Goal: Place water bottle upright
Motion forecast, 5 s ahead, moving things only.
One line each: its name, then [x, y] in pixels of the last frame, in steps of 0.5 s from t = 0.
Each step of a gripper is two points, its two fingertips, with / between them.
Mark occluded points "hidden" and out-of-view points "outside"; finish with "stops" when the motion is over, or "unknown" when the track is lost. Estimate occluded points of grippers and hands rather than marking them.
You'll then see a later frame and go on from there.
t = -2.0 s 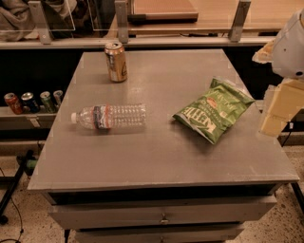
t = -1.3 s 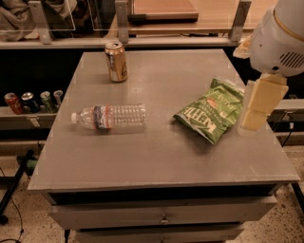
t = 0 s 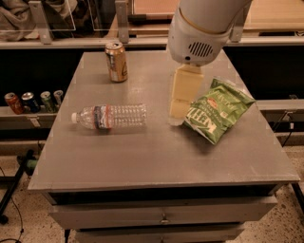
robot gripper with yellow fingers: [175, 123]/[170, 51] [142, 120]/[140, 53] [117, 126]/[118, 62] [101, 132]/[106, 71] [96, 135]/[103, 76] [92, 138]/[99, 81] [92, 142]/[99, 85] [96, 142]/[102, 89] [99, 140]/[103, 94] [100, 131]/[102, 105] [99, 127]/[101, 105]

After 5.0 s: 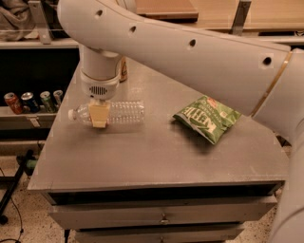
clear plastic water bottle: [108, 113] [105, 100] [97, 88] [87, 80] [76, 74] [69, 74] [63, 78] [63, 77] [64, 75] [67, 73] [68, 74]
robot gripper with yellow fingers: [99, 127]/[101, 105] [94, 111]/[97, 89] [85, 97]/[90, 75] [73, 87]/[82, 66] [60, 77]/[73, 57] [52, 76]/[67, 57] [46, 79]/[61, 61] [45, 79]/[61, 61] [48, 76]/[63, 59] [52, 74]/[67, 58] [54, 75]/[68, 59]

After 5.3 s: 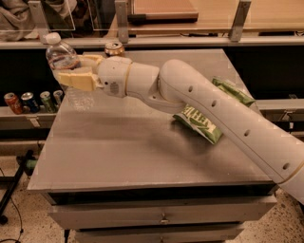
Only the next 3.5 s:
clear plastic water bottle: [69, 74] [71, 78] [72, 82] [73, 84] [74, 84] [76, 85] stops
robot gripper with yellow fingers: [55, 76]/[69, 60] [57, 80]/[70, 63] [57, 83]/[71, 66] [58, 86]/[71, 69] [59, 84]/[73, 68] [57, 99]/[88, 61] [58, 103]/[95, 58] [61, 103]/[97, 57]

